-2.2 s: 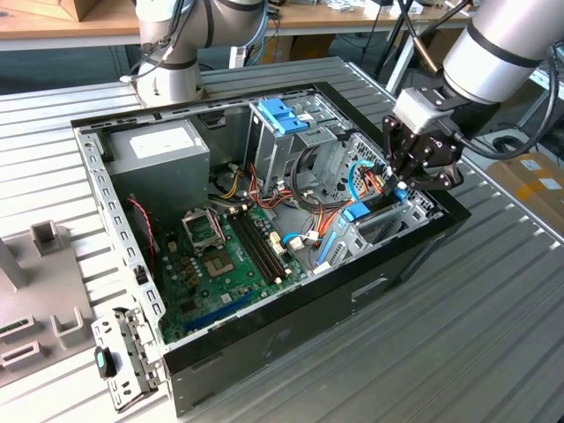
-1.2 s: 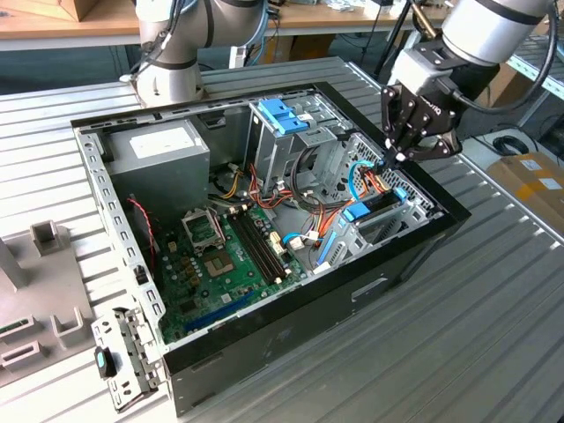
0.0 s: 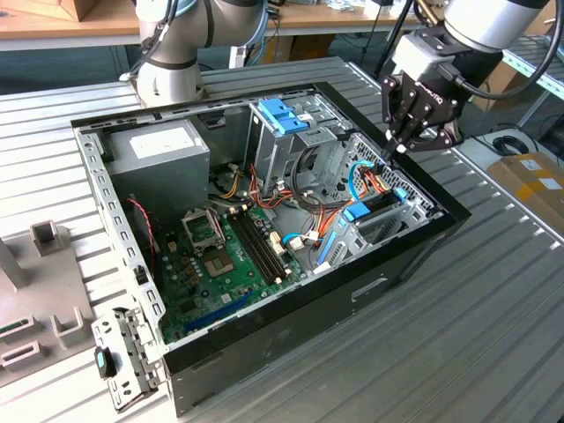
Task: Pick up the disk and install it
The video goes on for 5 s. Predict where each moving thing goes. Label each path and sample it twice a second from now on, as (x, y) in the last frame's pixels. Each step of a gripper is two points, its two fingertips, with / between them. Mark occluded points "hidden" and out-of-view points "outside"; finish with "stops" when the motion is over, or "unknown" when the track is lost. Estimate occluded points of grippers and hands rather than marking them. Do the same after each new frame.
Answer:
gripper: (391, 156)/(391, 156) (391, 155)/(391, 155) (391, 155)/(391, 155) (391, 155)/(391, 155) (388, 150)/(395, 159) (386, 148)/(398, 161) (380, 150)/(392, 163) (375, 153)/(387, 167) stops

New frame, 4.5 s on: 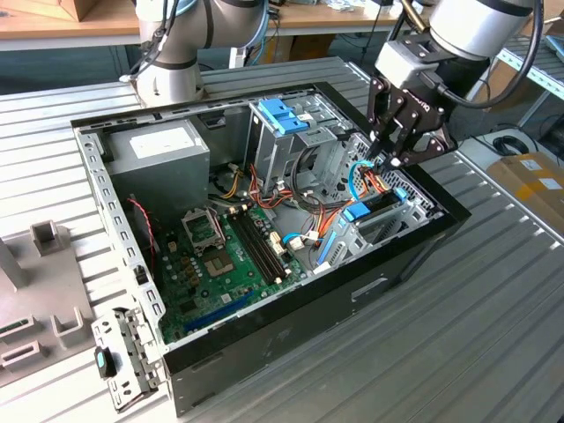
gripper: (375, 156)/(387, 170) (375, 158)/(386, 171) (375, 158)/(386, 171) (379, 163)/(382, 166) (379, 163)/(382, 166) (380, 164)/(382, 167) (385, 171)/(388, 174) (389, 179)/(391, 182) (388, 184)/(391, 188) (385, 188)/(388, 192) (384, 189)/(386, 193)

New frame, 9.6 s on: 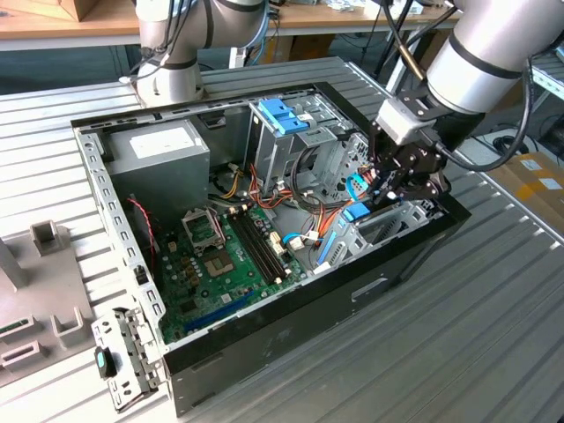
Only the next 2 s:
gripper: (379, 195)/(382, 199) (377, 191)/(386, 201) (381, 183)/(390, 194) (386, 181)/(390, 187) (392, 187)/(392, 187)

